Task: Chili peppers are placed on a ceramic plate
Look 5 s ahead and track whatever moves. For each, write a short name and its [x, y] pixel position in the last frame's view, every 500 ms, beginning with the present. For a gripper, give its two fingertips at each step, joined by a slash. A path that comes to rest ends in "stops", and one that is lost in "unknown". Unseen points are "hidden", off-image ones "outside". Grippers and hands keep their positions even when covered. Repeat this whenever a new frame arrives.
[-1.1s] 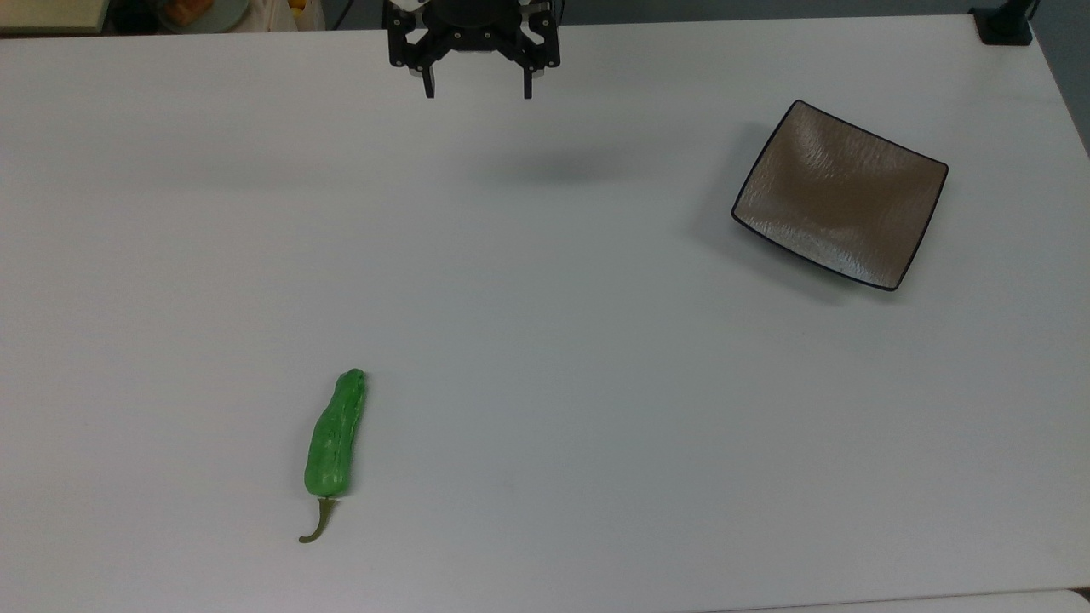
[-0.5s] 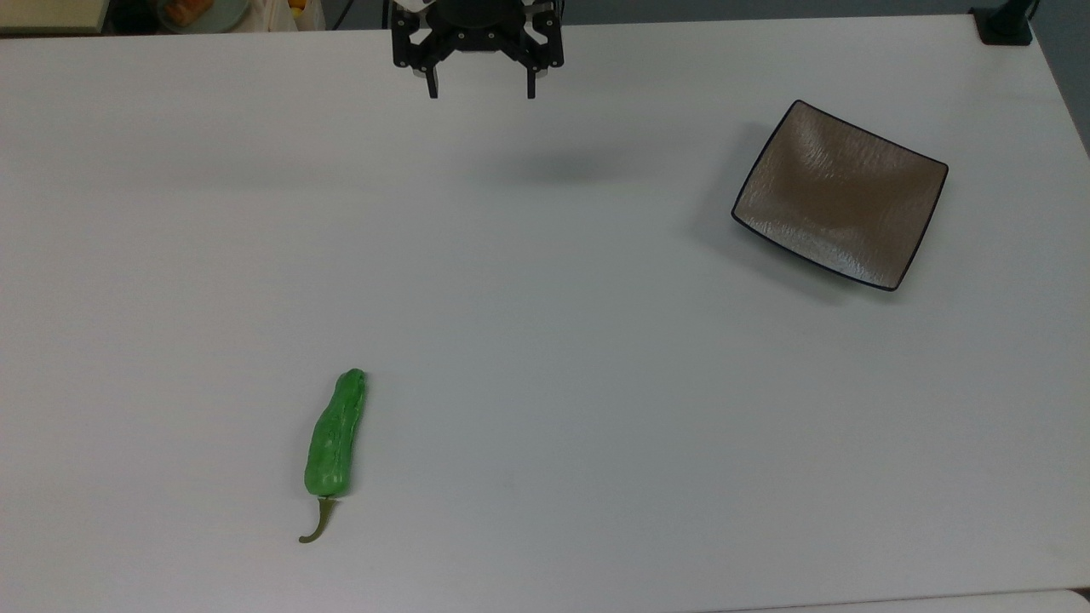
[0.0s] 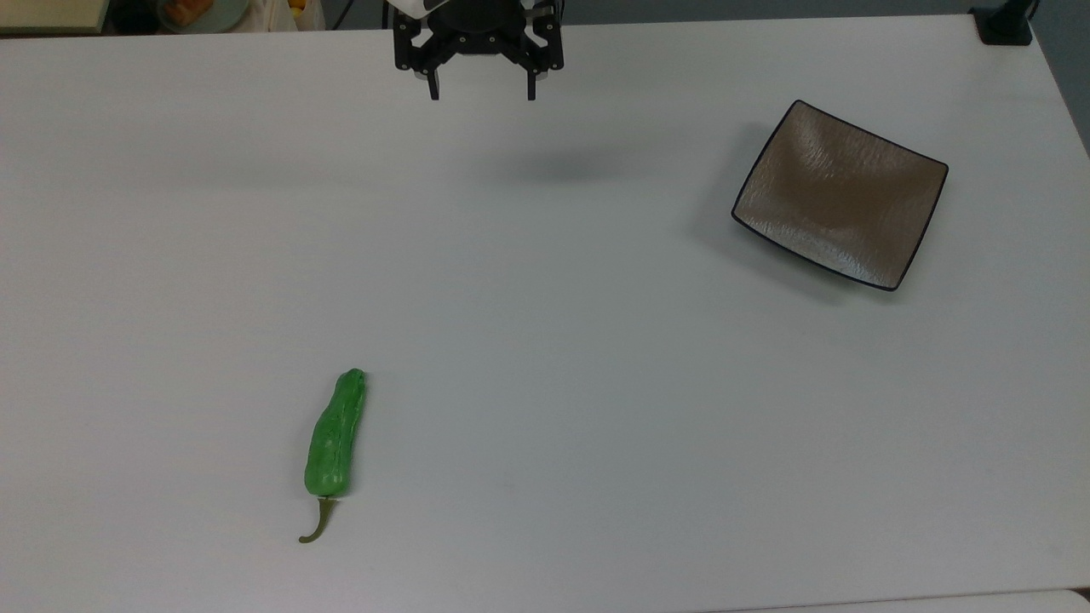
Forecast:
green chili pepper: [336, 443] [336, 443] [336, 443] [336, 443] [336, 443] [336, 443] [337, 443] [339, 444] [329, 434] [405, 343] [526, 274]
gripper: [441, 94]/[528, 94] [441, 94]/[528, 94] [434, 117]/[525, 117] [366, 206]/[456, 213] [313, 302]/[399, 314] [262, 386]/[342, 405] [282, 438]/[354, 461] [318, 457]/[359, 470] [314, 449]/[344, 459] [390, 357]/[422, 366] [506, 294]/[540, 300]

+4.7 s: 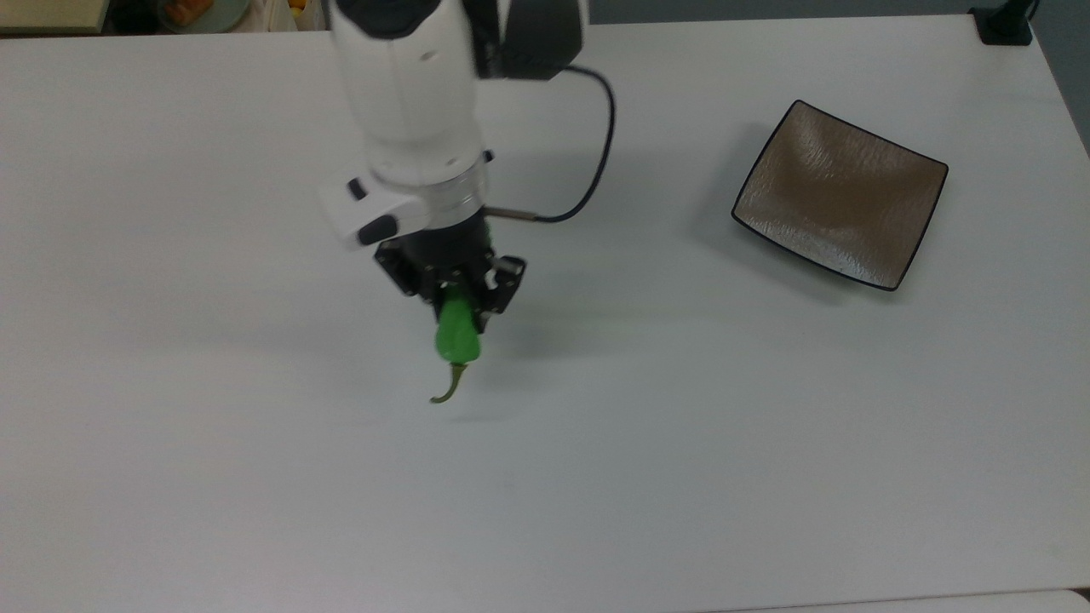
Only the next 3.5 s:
green chili pepper: [458, 305] [588, 246] [710, 194] [800, 163] [837, 168] [843, 180] stops
gripper: [442, 321]/[475, 328] [568, 269]/[603, 274] [701, 206]/[737, 207] [792, 171]/[827, 168] [830, 167]/[868, 162] [802, 168]/[884, 155] [716, 125]/[791, 112] [556, 75]/[636, 67]

